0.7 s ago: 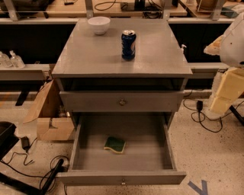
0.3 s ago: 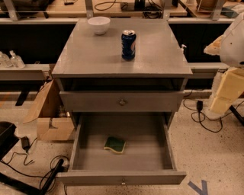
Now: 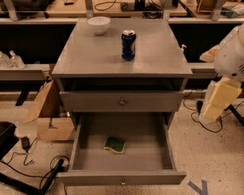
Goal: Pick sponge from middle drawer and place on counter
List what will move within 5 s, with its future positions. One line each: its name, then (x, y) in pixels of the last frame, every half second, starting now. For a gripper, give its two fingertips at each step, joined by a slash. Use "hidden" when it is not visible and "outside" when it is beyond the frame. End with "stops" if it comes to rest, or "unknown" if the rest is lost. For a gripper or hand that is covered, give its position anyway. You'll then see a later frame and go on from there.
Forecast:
robot gripper with yellow fingers: (200, 58)/(204, 121) (185, 89)/(190, 148) (178, 96)/(180, 151) (174, 94)/(170, 146) (158, 105)/(153, 153) (136, 117)/(132, 159) (125, 122)/(121, 161) (119, 126)/(116, 163) (113, 131)/(110, 164) (109, 134)/(107, 161) (109, 134)/(107, 153)

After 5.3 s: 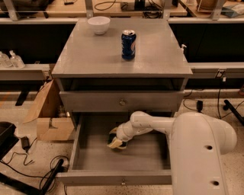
green and yellow sponge: (117, 140) (115, 137) (114, 121) (115, 98) (111, 76) (94, 60) (71, 47) (62, 47) (68, 48) (77, 48) (81, 48)
robot gripper with yellow fingers: (109, 133)/(108, 146) (105, 129)/(105, 144) (102, 112)/(103, 128) (101, 89)/(103, 105) (98, 65)/(99, 83) (81, 48)/(80, 65) (58, 34)/(57, 52) (48, 36)/(50, 54) (55, 38)/(58, 56) (65, 38)/(68, 55) (70, 38)/(71, 55)

